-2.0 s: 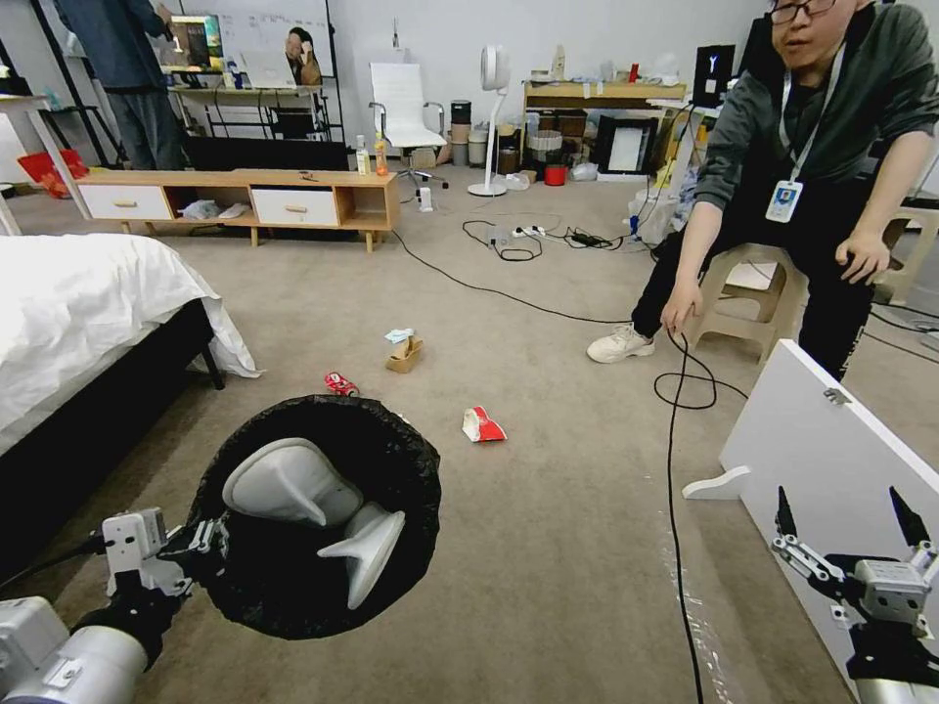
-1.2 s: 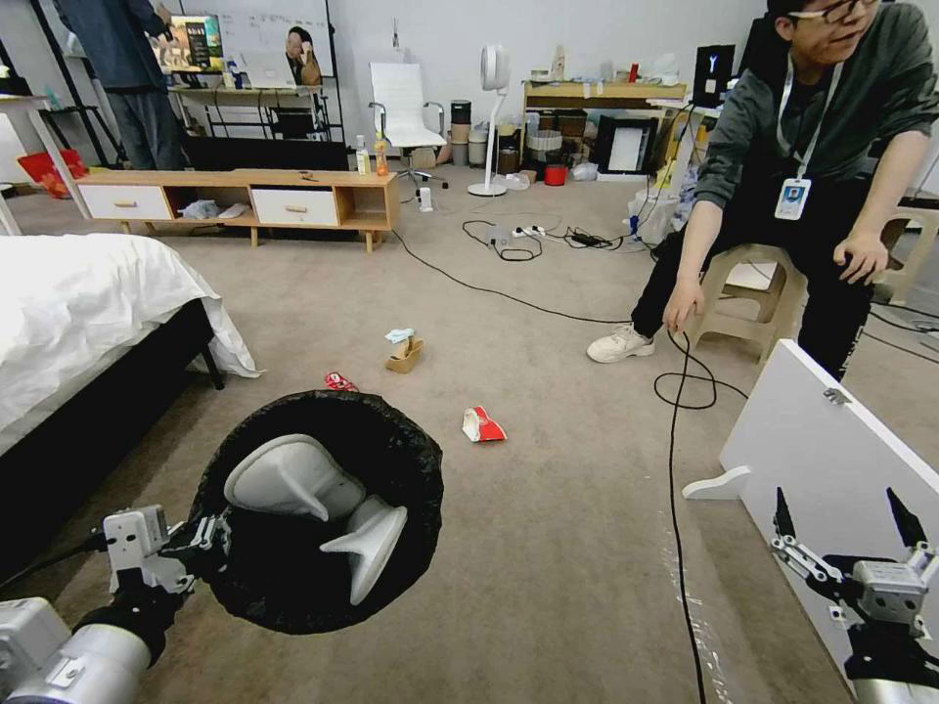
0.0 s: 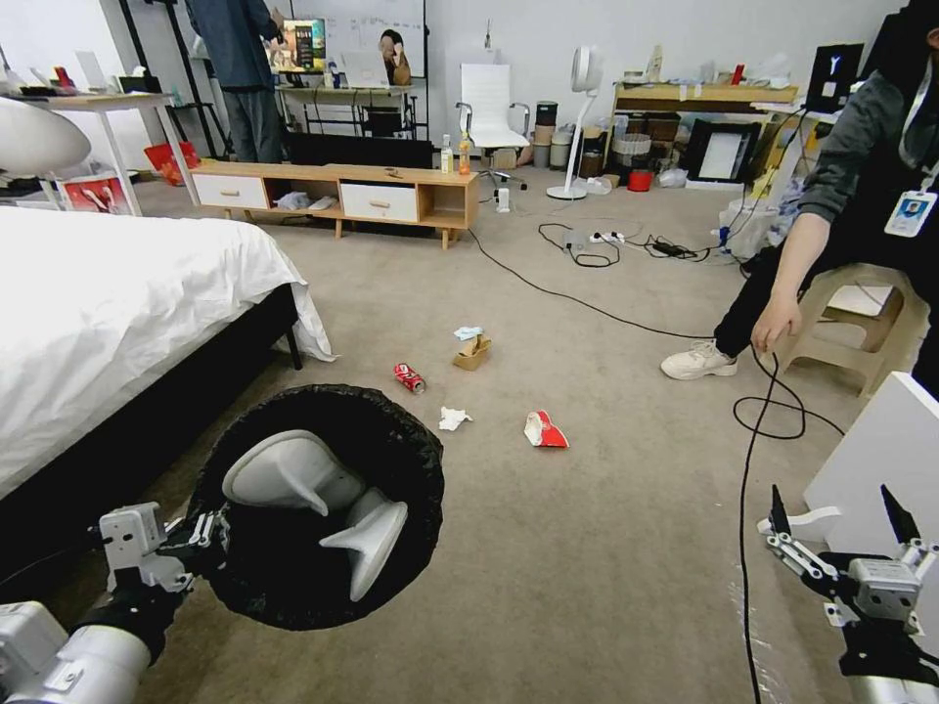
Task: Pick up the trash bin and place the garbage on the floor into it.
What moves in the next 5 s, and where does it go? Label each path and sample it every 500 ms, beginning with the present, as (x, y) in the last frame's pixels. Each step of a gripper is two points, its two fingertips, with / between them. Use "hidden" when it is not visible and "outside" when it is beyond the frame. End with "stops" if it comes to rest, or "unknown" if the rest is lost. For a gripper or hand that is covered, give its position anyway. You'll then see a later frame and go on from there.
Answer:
crushed red and white paper cup: (546, 430) (546, 430) (546, 432) (548, 439) (550, 447) (553, 456) (557, 468) (561, 484) (566, 501) (570, 519) (575, 539)
crumpled white tissue: (453, 419) (453, 419) (454, 421) (455, 427) (455, 434) (455, 442) (455, 454) (455, 468) (455, 484) (455, 500) (456, 518)

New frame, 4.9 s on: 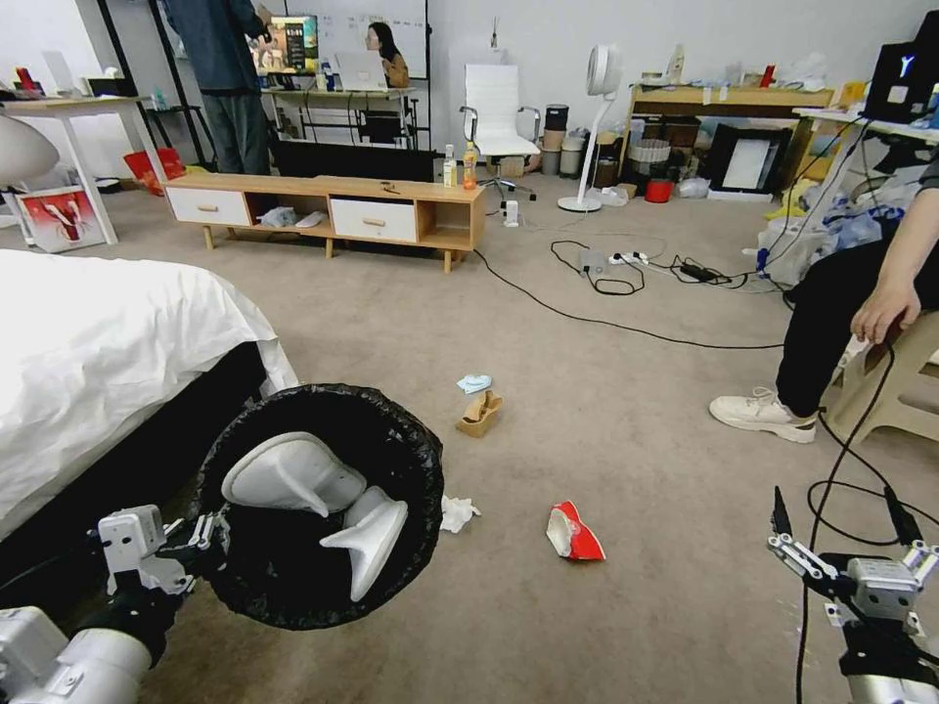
trash bin with black liner: (318, 506) (318, 505) (317, 505) (316, 505) (315, 505) (316, 509) (317, 515) (317, 520) (317, 524) stops
crushed red and white paper cup: (574, 534) (581, 557) (587, 585) (595, 617) (600, 637) stops
crumpled white tissue: (456, 513) (456, 537) (456, 562) (457, 591) (458, 610) stops
robot's left gripper: (230, 488)/(232, 487) (230, 486)/(232, 486) (230, 486)/(232, 486) (230, 486)/(231, 486) (229, 486)/(231, 486) (232, 490)/(234, 489) (232, 498)/(234, 498) (233, 502)/(235, 502) stops
robot's right gripper: (888, 499)/(778, 495) (888, 499)/(778, 495) (886, 499)/(777, 496) (885, 499)/(777, 495) (895, 498)/(786, 491) (762, 558)/(686, 561) (712, 645)/(647, 659) (673, 605)/(616, 621) (651, 609)/(598, 623) (652, 628)/(601, 638) (627, 614)/(578, 624)

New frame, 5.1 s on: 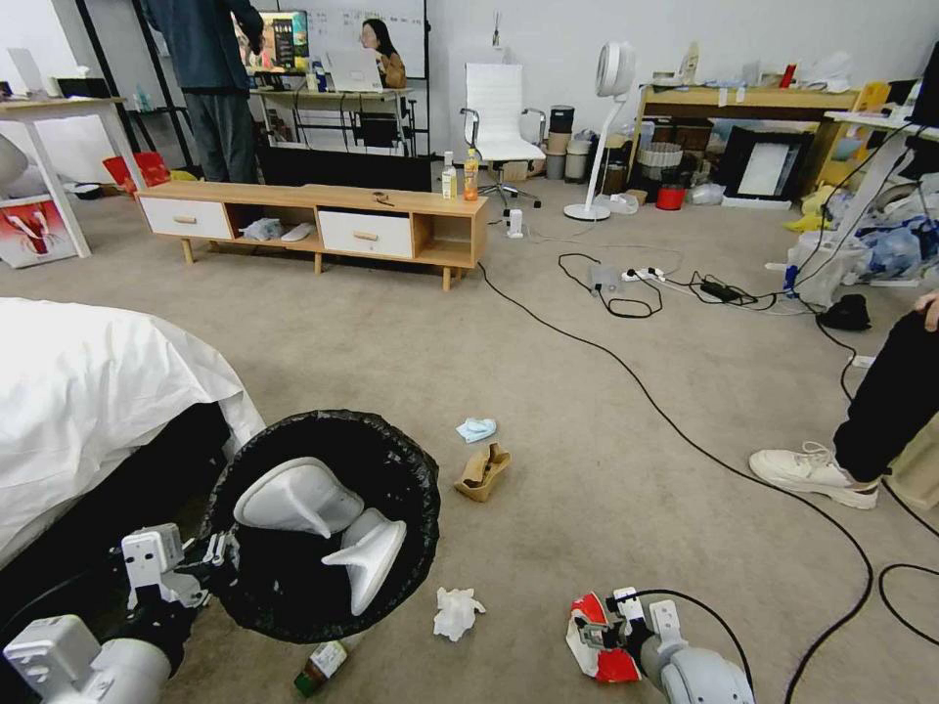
trash bin with black liner: (321, 527) (321, 528) (321, 528) (321, 527) (320, 527) (334, 532) (348, 538) (415, 562) (477, 549) (499, 550) (522, 551)
crushed red and white paper cup: (602, 641) (602, 641) (602, 641) (610, 637) (610, 628) (612, 508) (613, 389) (550, 411) (528, 437) (536, 458) (544, 480)
robot's left gripper: (238, 509)/(240, 509) (237, 511)/(239, 511) (237, 511)/(239, 511) (237, 508)/(239, 508) (236, 508)/(238, 508) (245, 514)/(247, 514) (264, 522)/(266, 522) (339, 533)/(340, 533) (416, 510)/(417, 510) (470, 507)/(472, 507) (472, 507)/(473, 507)
robot's right gripper: (626, 613)/(578, 623) (620, 619)/(573, 628) (617, 637)/(586, 644) (611, 638)/(605, 639) (613, 615)/(612, 615) (651, 471)/(651, 471) (612, 396)/(611, 397) (550, 417)/(550, 418) (527, 446)/(526, 447) (538, 461)/(538, 462) (560, 457)/(547, 472)

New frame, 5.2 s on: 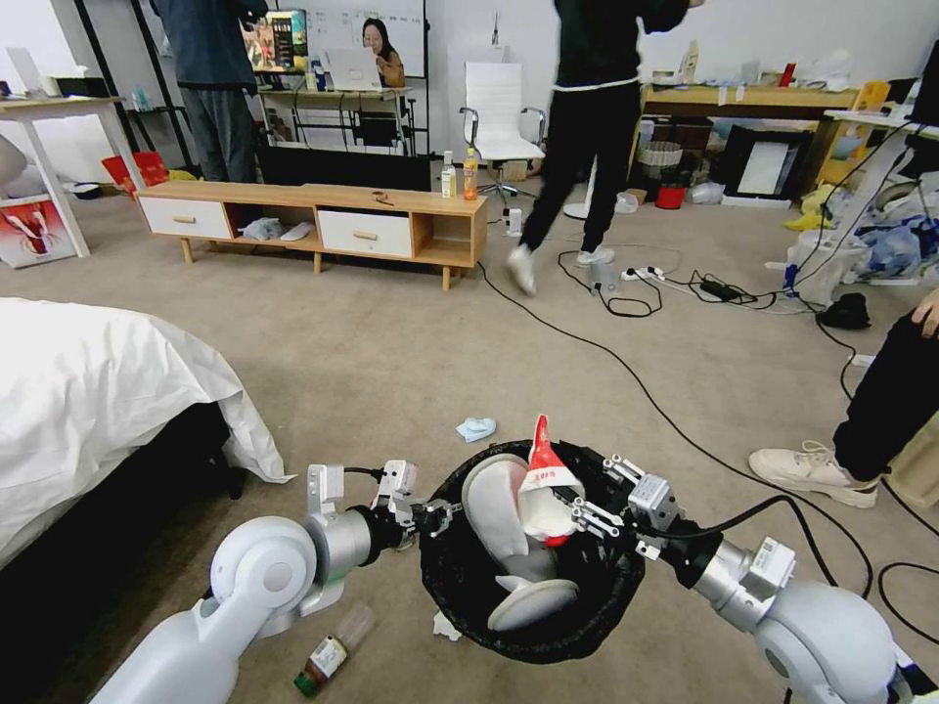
trash bin with black liner: (531, 551) (508, 530) (471, 496) (484, 508) (456, 499) (392, 472) (323, 441) (331, 442) (340, 441) (343, 440) (349, 439)
crushed red and white paper cup: (547, 488) (526, 485) (500, 465) (511, 497) (487, 489) (427, 460) (361, 428) (370, 429) (380, 425) (384, 424) (389, 423)
crumpled white tissue: (458, 613) (458, 613) (458, 613) (458, 613) (458, 613) (458, 613) (458, 613) (486, 614) (521, 616) (576, 629) (585, 632)
robot's left gripper: (467, 502)/(468, 502) (442, 487)/(443, 487) (409, 475)/(410, 474) (416, 476)/(417, 476) (391, 473)/(393, 472) (275, 443)/(277, 443) (245, 435)/(247, 435) (254, 433)/(256, 433) (259, 430)/(260, 430) (260, 428)/(261, 428) (266, 425)/(268, 425)
robot's right gripper: (567, 450)/(544, 478) (585, 433)/(539, 489) (592, 417)/(542, 476) (590, 421)/(541, 478) (641, 379)/(582, 427) (709, 334)/(638, 373) (742, 470)/(671, 478) (718, 526)/(654, 532) (715, 523)/(652, 530) (714, 521)/(650, 528) (712, 555)/(650, 560)

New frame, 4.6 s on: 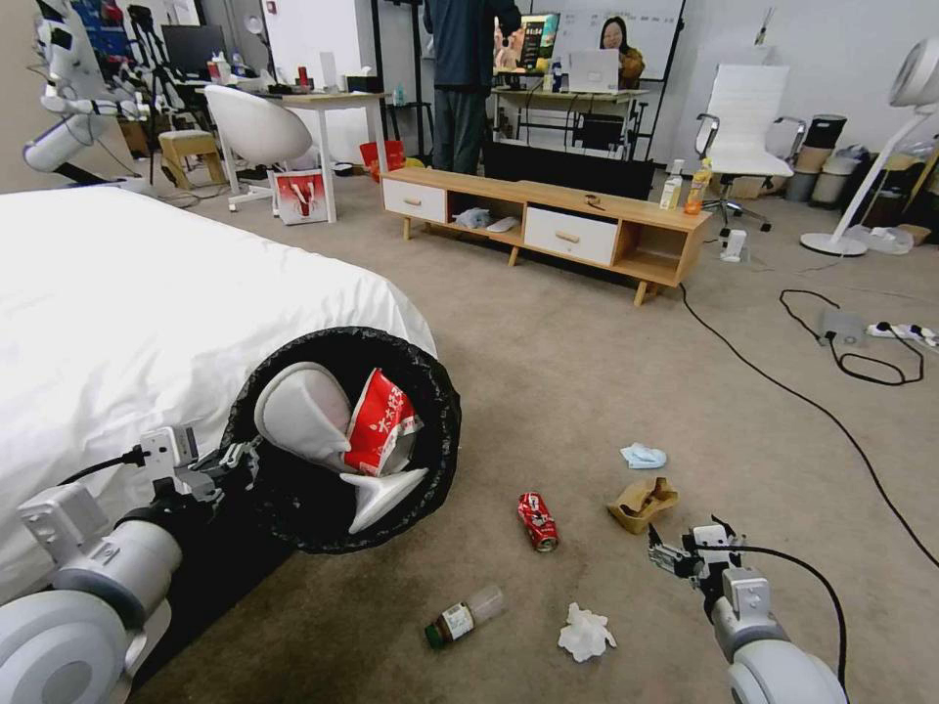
trash bin with black liner: (343, 440) (351, 439) (354, 447) (358, 455) (360, 461) (359, 461) (359, 461) (359, 463) (359, 465) (359, 472) (367, 489)
crushed red and white paper cup: (384, 424) (390, 422) (394, 431) (397, 440) (398, 446) (397, 445) (396, 445) (396, 447) (396, 448) (396, 456) (402, 473)
crumpled white tissue: (585, 632) (585, 632) (585, 632) (585, 632) (585, 632) (585, 632) (586, 631) (589, 627) (591, 623) (622, 562) (585, 433)
robot's left gripper: (261, 428)/(262, 427) (267, 425)/(269, 425) (272, 431)/(273, 431) (275, 442)/(277, 441) (276, 446)/(278, 445) (275, 446)/(277, 446) (276, 446)/(277, 445) (275, 447)/(277, 446) (276, 449)/(278, 449) (277, 456)/(279, 456) (284, 469)/(285, 469)
robot's right gripper: (714, 522)/(651, 529) (706, 580)/(644, 585) (657, 599)/(607, 620) (624, 585)/(583, 615) (618, 587)/(576, 613) (602, 598)/(561, 625) (619, 622)/(578, 648) (607, 627)/(584, 642) (598, 631)/(598, 631) (628, 575)/(628, 575) (603, 421)/(603, 421)

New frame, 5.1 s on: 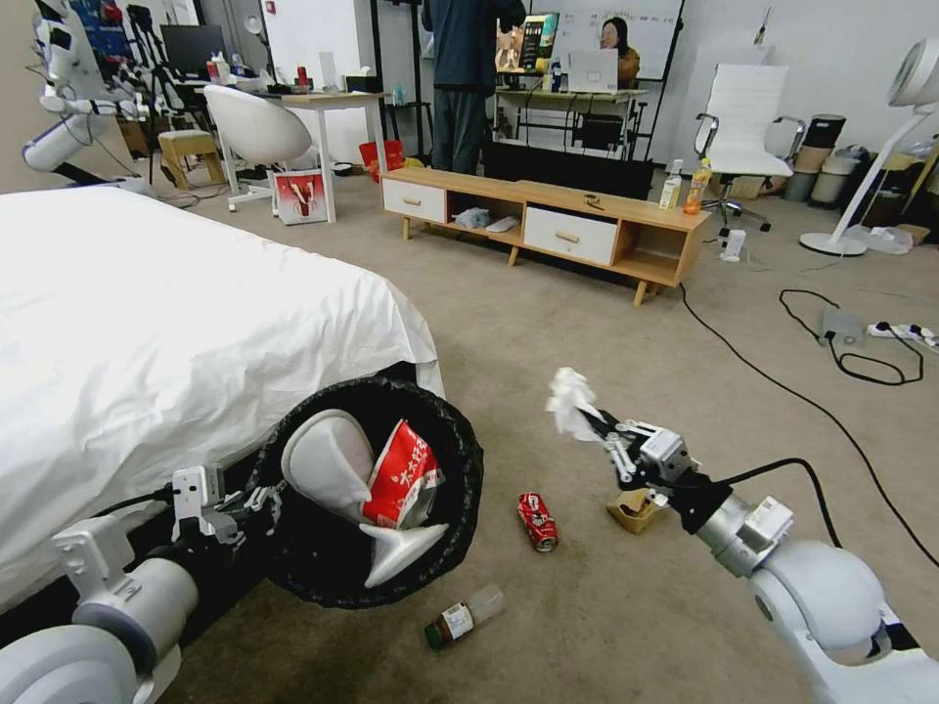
trash bin with black liner: (368, 493) (392, 516) (434, 509) (440, 512) (438, 511) (418, 505) (389, 502) (364, 479) (364, 470) (373, 474) (379, 482)
crushed red and white paper cup: (403, 477) (427, 503) (464, 503) (473, 501) (473, 501) (454, 499) (428, 493) (404, 466) (407, 454) (418, 457) (424, 464)
crumpled white tissue: (574, 405) (483, 417) (430, 452) (434, 496) (433, 520) (418, 517) (394, 515) (370, 491) (371, 481) (381, 485) (386, 492)
robot's left gripper: (286, 473)/(288, 473) (317, 488)/(319, 487) (371, 470)/(372, 470) (382, 464)/(384, 464) (364, 462)/(366, 462) (350, 473)/(351, 473) (320, 481)/(321, 481) (289, 460)/(290, 459) (280, 444)/(282, 444) (290, 448)/(291, 447) (303, 458)/(304, 458)
robot's right gripper: (582, 411)/(582, 411) (488, 423)/(488, 423) (443, 462)/(443, 462) (456, 472)/(447, 488) (480, 467)/(451, 521) (492, 413)/(451, 489) (575, 279)/(510, 360) (656, 333)/(597, 371) (595, 462)/(554, 495) (505, 492)/(487, 542) (432, 544)/(438, 608)

